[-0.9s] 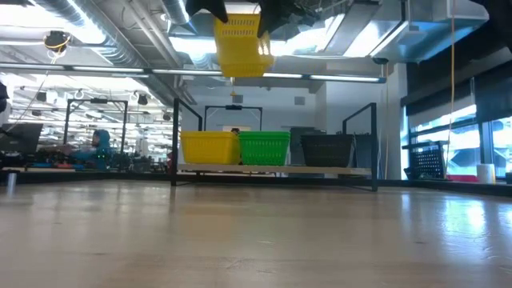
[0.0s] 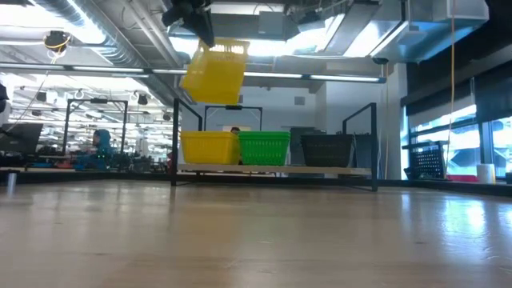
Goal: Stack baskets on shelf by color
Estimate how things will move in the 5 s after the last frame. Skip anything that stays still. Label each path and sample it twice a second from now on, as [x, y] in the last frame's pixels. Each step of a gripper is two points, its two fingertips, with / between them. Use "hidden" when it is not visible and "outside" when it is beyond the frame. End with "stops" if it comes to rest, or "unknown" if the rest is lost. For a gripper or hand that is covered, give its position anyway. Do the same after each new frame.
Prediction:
yellow plastic basket: [215, 71] [213, 96] [211, 117] [210, 132] [209, 144] stops
left gripper: [213, 46]/[210, 46] [213, 74]/[211, 73] [214, 90]/[211, 89] [214, 90]/[210, 87] [211, 81]/[207, 77] [198, 46]/[196, 43] outside outside outside outside outside

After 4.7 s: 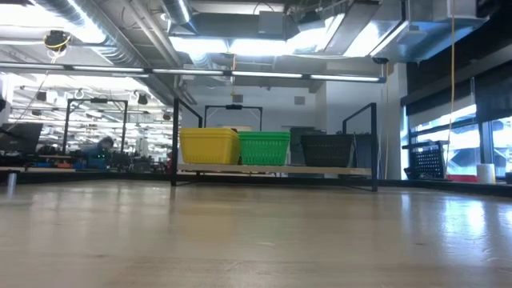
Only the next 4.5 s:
left gripper: outside outside [112, 25]/[110, 22] [143, 61]/[141, 59] [148, 73]/[147, 70] stops
right gripper: outside outside [429, 2]/[430, 0] [415, 26]/[417, 23] [419, 52]/[420, 49] [417, 56]/[418, 52] stops

